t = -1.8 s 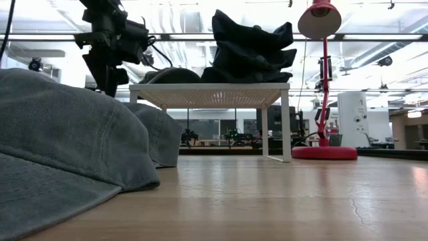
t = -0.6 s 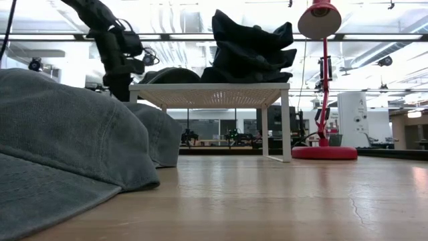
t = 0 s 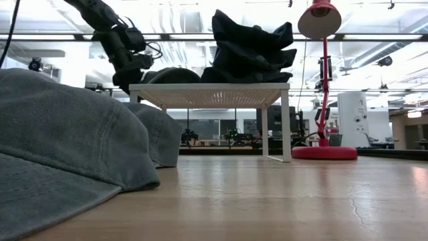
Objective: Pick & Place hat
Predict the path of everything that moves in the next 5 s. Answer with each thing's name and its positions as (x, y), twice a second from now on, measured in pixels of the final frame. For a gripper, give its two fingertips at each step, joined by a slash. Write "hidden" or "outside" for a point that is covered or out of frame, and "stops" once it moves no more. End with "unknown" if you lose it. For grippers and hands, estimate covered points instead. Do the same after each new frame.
robot's left gripper: (139, 99)/(143, 96) (151, 94)/(154, 91) (159, 89)/(161, 86) (164, 85)/(167, 82) (169, 82)/(172, 80) (182, 86)/(183, 84) (187, 82)/(188, 79) (192, 79)/(192, 76) (185, 68)/(186, 66) (153, 42)/(156, 32) (117, 35)/(125, 23)

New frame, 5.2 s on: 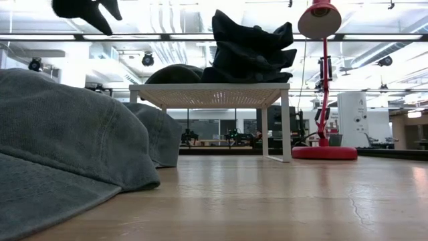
robot's left gripper: (112, 32)/(121, 19) (109, 30)/(119, 6) (90, 36)/(102, 10) outside (33, 58)/(34, 42) (32, 64)/(36, 48) (25, 79)/(22, 53) (7, 94)/(6, 71) outside/(30, 13) outside/(28, 15) outside/(35, 8)
robot's right gripper: outside outside outside (345, 10)/(343, 15) (343, 6)/(340, 12) (343, 7)/(340, 11) (343, 4)/(340, 8) stops

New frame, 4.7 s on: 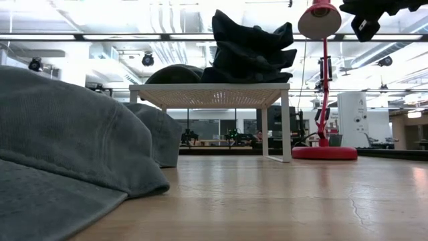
grey baseball cap: (64, 153) (65, 157) (70, 159) (72, 164) (67, 167) (61, 127) (54, 44) (56, 15) (104, 9) (151, 2) (177, 33)
robot's left gripper: outside outside/(38, 58) outside/(73, 81) outside/(76, 84) outside/(37, 164) (2, 164)/(18, 164) outside/(2, 5) outside outside outside (173, 35)/(174, 35)

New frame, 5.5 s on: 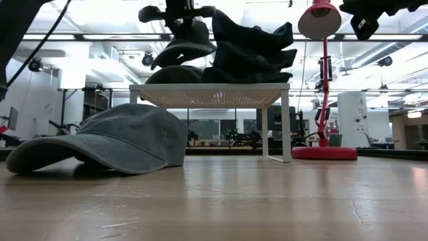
grey baseball cap: (185, 44) (185, 51) (184, 57) stops
robot's left gripper: (181, 49)/(182, 49) (182, 59)/(182, 59) (180, 61)/(185, 61) (177, 51)/(186, 50) (174, 35)/(184, 33) outside (121, 20)/(137, 16) (111, 58)/(128, 55) (110, 70)/(127, 67) (108, 71)/(127, 68) (103, 91)/(135, 87)

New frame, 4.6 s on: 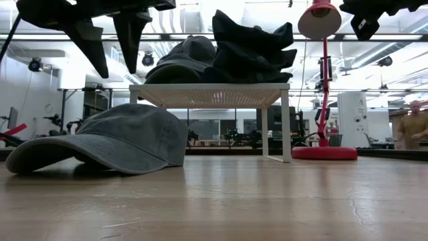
grey baseball cap: (112, 141) (104, 144) (95, 147) (89, 121) (87, 51) (134, 2) (160, 5) (181, 9) (185, 26) (185, 42) (185, 46)
robot's left gripper: (106, 72)/(129, 68) (106, 103)/(138, 98) (84, 154)/(121, 150) (106, 148)/(108, 148) (95, 62)/(96, 61) outside outside (180, 6)/(181, 6) (183, 30)/(183, 30) (182, 49)/(183, 48) (182, 48)/(187, 47)

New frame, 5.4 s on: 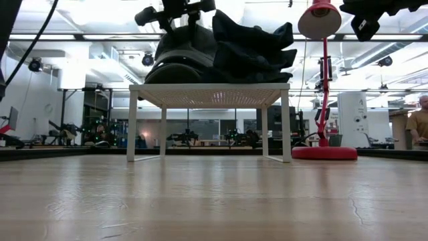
robot's left gripper: (180, 46)/(190, 44) (182, 40)/(193, 37) (175, 23)/(185, 19) outside outside (134, 18)/(140, 6) (148, 35)/(149, 23) (123, 30)/(123, 18) (117, 62)/(116, 51) (103, 56)/(102, 47) (102, 72)/(102, 63)
robot's right gripper: (342, 3)/(340, 7) (342, 3)/(340, 7) (343, 3)/(340, 7) (343, 3)/(340, 8) (343, 3)/(340, 8) (343, 3)/(340, 8) (343, 3)/(340, 8) (343, 3)/(340, 8) (343, 2)/(341, 7) outside (356, 3)/(352, 7)

